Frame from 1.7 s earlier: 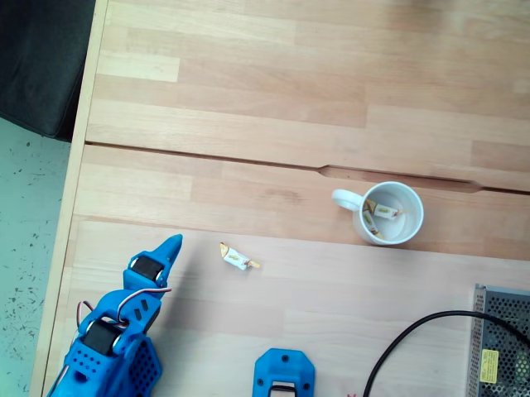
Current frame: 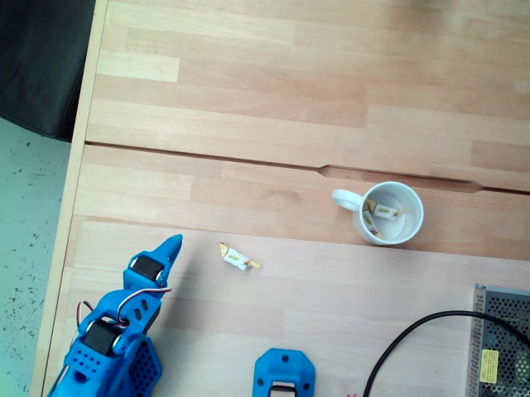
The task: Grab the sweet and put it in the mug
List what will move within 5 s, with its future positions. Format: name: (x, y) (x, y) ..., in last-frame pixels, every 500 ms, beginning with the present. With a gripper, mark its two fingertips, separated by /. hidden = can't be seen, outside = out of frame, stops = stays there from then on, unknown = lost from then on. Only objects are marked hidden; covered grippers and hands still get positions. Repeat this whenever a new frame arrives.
gripper: (183, 240)/(183, 237) (183, 240)/(183, 237) (183, 240)/(183, 237) (183, 240)/(182, 237) (185, 258)/(185, 255) (187, 251)/(187, 248) (196, 259)/(198, 255) (210, 278)/(212, 275) (228, 264)/(230, 260) (236, 281)/(239, 278) (235, 261)/(238, 258)

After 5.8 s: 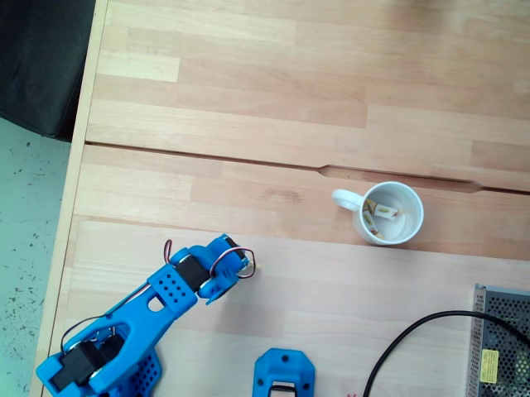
white and gold wrapped sweet: (238, 258) (238, 258) (238, 258) (238, 258) (235, 261) (246, 257) (289, 248) (349, 257) (369, 248) (383, 243) (397, 238)
gripper: (234, 260)/(237, 255) (233, 262)/(247, 240) (225, 270)/(237, 246) (226, 272)/(238, 247) (227, 271)/(230, 265) (240, 258)/(243, 252) (285, 247)/(287, 242) (345, 255)/(348, 250) (366, 246)/(369, 241) (405, 234)/(407, 230) (407, 233)/(410, 228)

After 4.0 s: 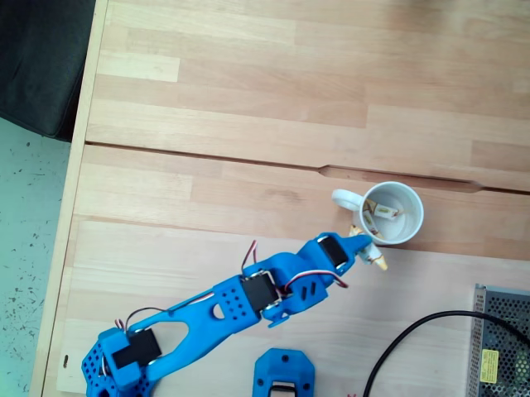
white and gold wrapped sweet: (369, 248) (383, 243) (397, 238) (401, 237) (400, 237) (399, 236) (396, 225) (394, 212) (393, 207) stops
gripper: (366, 246)/(369, 241) (405, 234)/(407, 230) (407, 233)/(410, 228) (401, 235)/(404, 231) (399, 235)/(402, 230) (399, 235)/(402, 230) (398, 231)/(403, 223) (397, 229)/(405, 215) (354, 229)/(356, 226) (285, 253)/(287, 250) (233, 262)/(236, 260)

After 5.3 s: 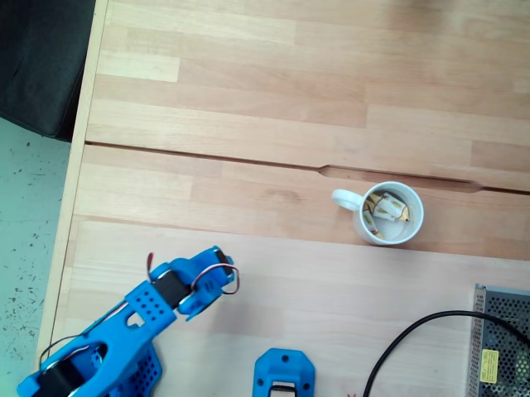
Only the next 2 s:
gripper: (224, 266)/(226, 263) (196, 242)/(196, 240) (164, 228)/(163, 226) (154, 220)/(153, 218) (154, 220)/(153, 218)

